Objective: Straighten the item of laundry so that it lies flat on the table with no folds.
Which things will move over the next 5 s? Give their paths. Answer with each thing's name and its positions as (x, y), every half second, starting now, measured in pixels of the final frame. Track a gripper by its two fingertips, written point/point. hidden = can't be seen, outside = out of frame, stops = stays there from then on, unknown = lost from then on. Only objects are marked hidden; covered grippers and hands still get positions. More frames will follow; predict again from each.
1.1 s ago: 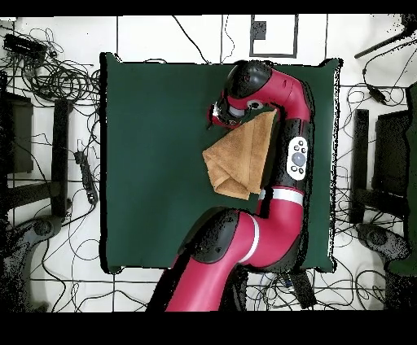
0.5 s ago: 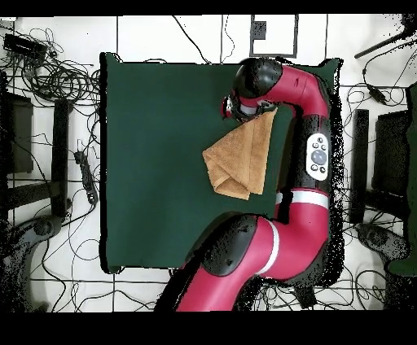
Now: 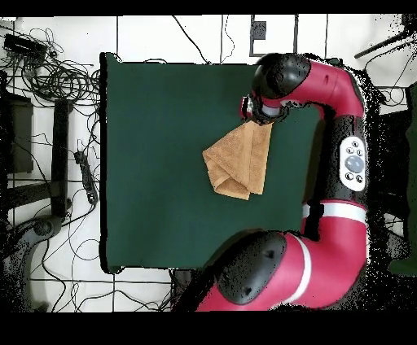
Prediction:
gripper: (251, 122)/(263, 125) (270, 128)/(285, 131) (276, 131)/(291, 134) (271, 134)/(286, 137) (265, 138)/(280, 141) (254, 135)/(269, 137) (237, 131)/(252, 133) (233, 130)/(247, 131) (234, 138)/(248, 139) (227, 148)/(240, 149) (224, 151)/(236, 152)

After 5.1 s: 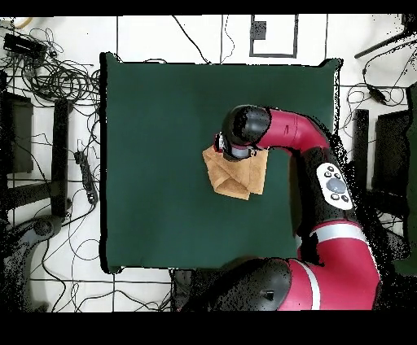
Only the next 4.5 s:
gripper: (223, 151)/(235, 152) (221, 153)/(233, 154) (211, 150)/(224, 149) (213, 138)/(227, 137) (223, 134)/(237, 134) (217, 140)/(230, 139) (211, 142)/(224, 141) (215, 145)/(228, 144) (214, 152)/(227, 151) (213, 152)/(225, 151)

